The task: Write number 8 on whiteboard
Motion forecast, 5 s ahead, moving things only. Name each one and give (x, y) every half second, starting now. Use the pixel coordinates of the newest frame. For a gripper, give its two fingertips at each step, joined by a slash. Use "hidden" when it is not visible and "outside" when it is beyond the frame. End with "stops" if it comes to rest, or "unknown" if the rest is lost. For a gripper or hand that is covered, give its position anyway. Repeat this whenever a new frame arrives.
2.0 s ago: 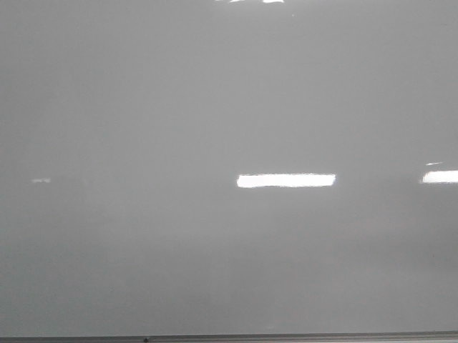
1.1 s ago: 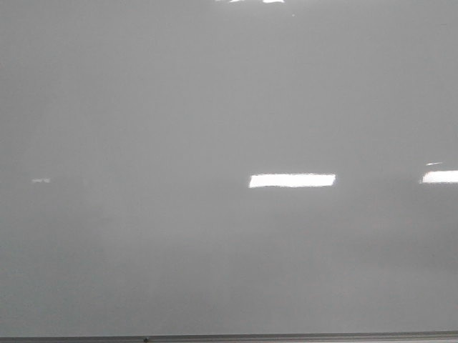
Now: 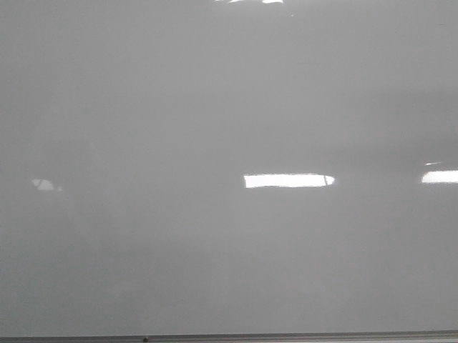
whiteboard marker with taped red piece: hidden hidden hidden hidden hidden (44, 113) (103, 88) (142, 49) (142, 49) (142, 50) (167, 74)
robot's left gripper: outside outside outside outside outside outside (116, 112)/(113, 114) (134, 79)/(130, 79) (134, 79)/(130, 79) (134, 79)/(131, 79) (140, 76)/(131, 78)
robot's right gripper: outside outside outside outside outside outside (452, 88)/outside outside/(276, 1) outside/(169, 19) (132, 20)/(149, 34) (137, 22)/(150, 33)

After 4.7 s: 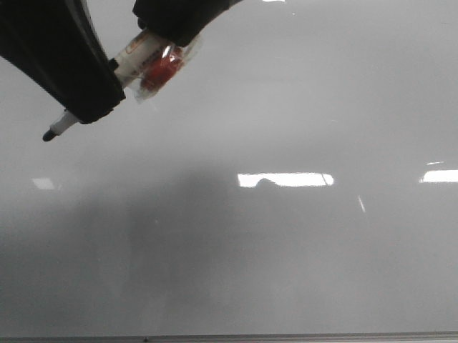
whiteboard marker with taped red piece: (142, 50) (184, 90) (226, 130) (198, 110) (177, 104) (188, 174) (172, 192) (190, 133) (194, 83) (141, 65) (84, 54)
robot's left gripper: (134, 79)/(131, 79) (138, 65)/(133, 58) outside outside outside outside outside outside outside outside (61, 49)/(56, 79)
robot's right gripper: (135, 21)/(148, 32) (169, 38)/(180, 46) (226, 109)/(240, 110) (185, 64)/(200, 66) (174, 96)/(187, 98) (219, 163)/(231, 163) (149, 186)/(164, 184) (198, 123)/(211, 123) (179, 61)/(192, 63) (167, 57)/(173, 49) (37, 20)/(47, 11)

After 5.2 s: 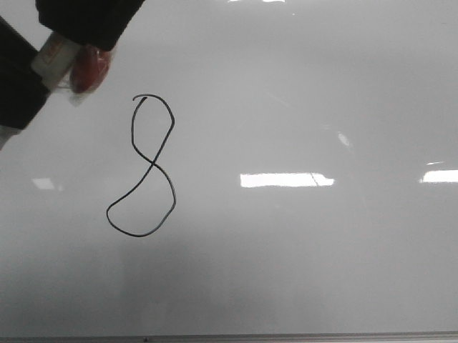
whiteboard marker with taped red piece: (60, 50) (49, 49) (51, 46) (5, 26) hidden hidden hidden hidden hidden hidden hidden
robot's left gripper: (63, 53)/(60, 75) (59, 67)/(56, 79) (59, 69)/(56, 78) (3, 66)/(8, 69) outside outside outside outside outside outside outside
robot's right gripper: (29, 23)/(40, 14) (11, 15)/(25, 8) outside outside outside outside outside outside stops

